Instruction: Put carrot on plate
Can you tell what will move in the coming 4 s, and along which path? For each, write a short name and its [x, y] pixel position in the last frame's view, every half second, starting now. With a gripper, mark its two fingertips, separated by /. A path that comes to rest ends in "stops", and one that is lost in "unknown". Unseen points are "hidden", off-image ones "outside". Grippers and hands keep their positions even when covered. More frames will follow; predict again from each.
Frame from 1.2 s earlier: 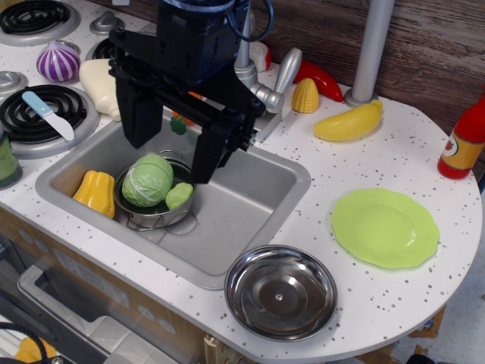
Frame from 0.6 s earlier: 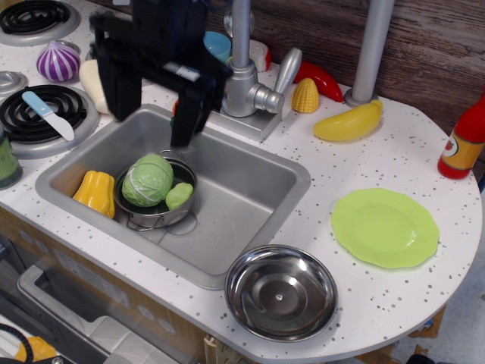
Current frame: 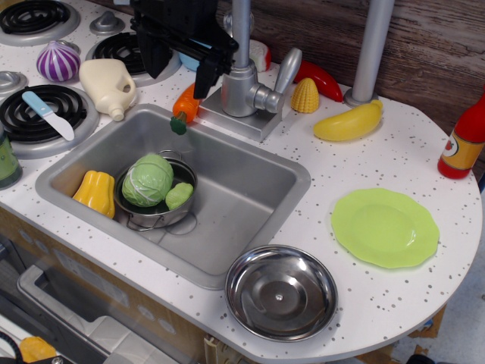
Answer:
orange toy carrot: [186, 105] [186, 105] [186, 105] [186, 105] [184, 105] [183, 108] [189, 127] [195, 145] [231, 160]
black robot gripper: [155, 77]/[199, 99] [154, 84]/[197, 104] [154, 92]/[195, 110] [154, 100]/[192, 116] [158, 113]/[189, 125] [162, 127]/[187, 138] [160, 145]/[187, 162] [159, 163]/[187, 186] [192, 182]/[219, 205]

